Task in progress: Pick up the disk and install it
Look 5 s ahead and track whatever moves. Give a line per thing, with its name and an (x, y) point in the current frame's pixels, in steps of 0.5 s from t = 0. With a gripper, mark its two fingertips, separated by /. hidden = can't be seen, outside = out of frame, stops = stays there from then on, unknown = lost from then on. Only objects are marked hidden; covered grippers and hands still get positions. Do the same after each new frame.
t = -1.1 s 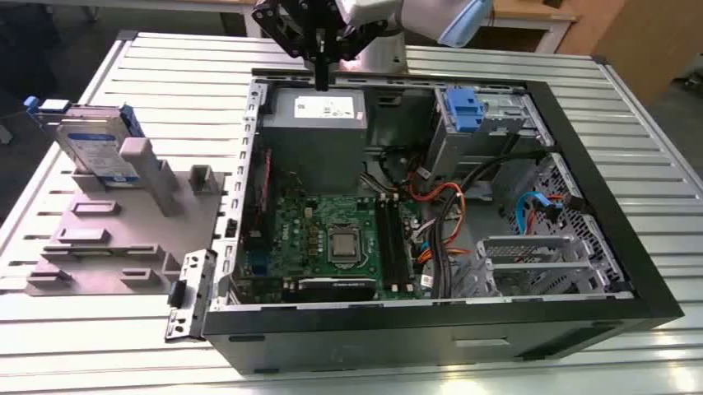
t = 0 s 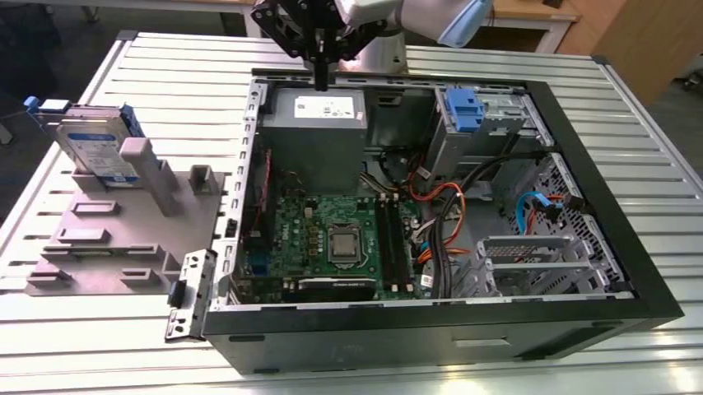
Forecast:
gripper: (325, 95)/(325, 95) (322, 95)/(321, 95) (316, 96)/(315, 96) (314, 96)/(314, 96) (312, 96)/(312, 96) (305, 96)/(304, 96) (295, 96)/(295, 96) (286, 97)/(285, 97) (277, 97)/(277, 97) (267, 98)/(267, 98) (255, 99)/(254, 99)

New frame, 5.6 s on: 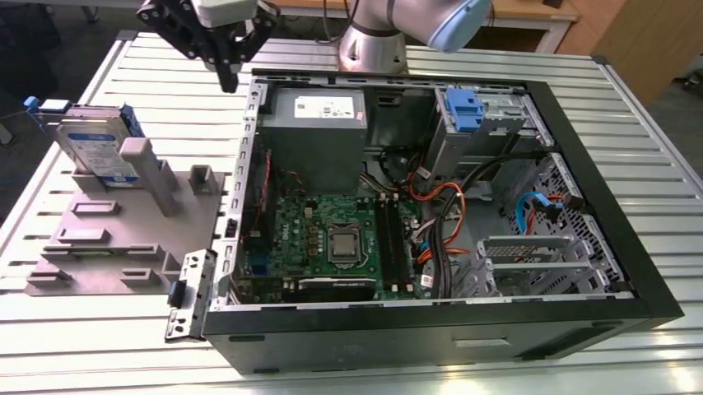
gripper: (238, 100)/(237, 100) (226, 101)/(226, 101) (212, 102)/(211, 102) (198, 103)/(198, 103) (181, 104)/(181, 104) (162, 104)/(162, 104) (145, 104)/(145, 104) (131, 104)/(130, 104) (117, 105)/(116, 104) (104, 105)/(103, 105) (95, 106)/(95, 106)

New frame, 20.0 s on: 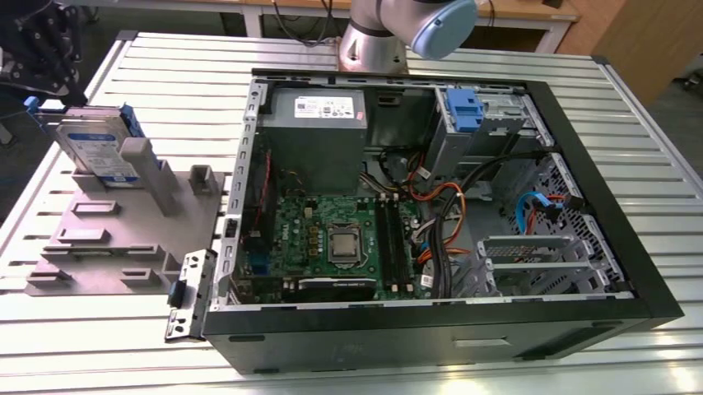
gripper: (83, 122)/(82, 123) (84, 122)/(84, 122) (85, 123)/(85, 124) (85, 123)/(85, 124) (85, 122)/(84, 126) (88, 116)/(81, 131) (89, 110)/(78, 135) (91, 107)/(76, 139) (92, 111)/(78, 142) (90, 115)/(77, 147) (93, 120)/(80, 152)

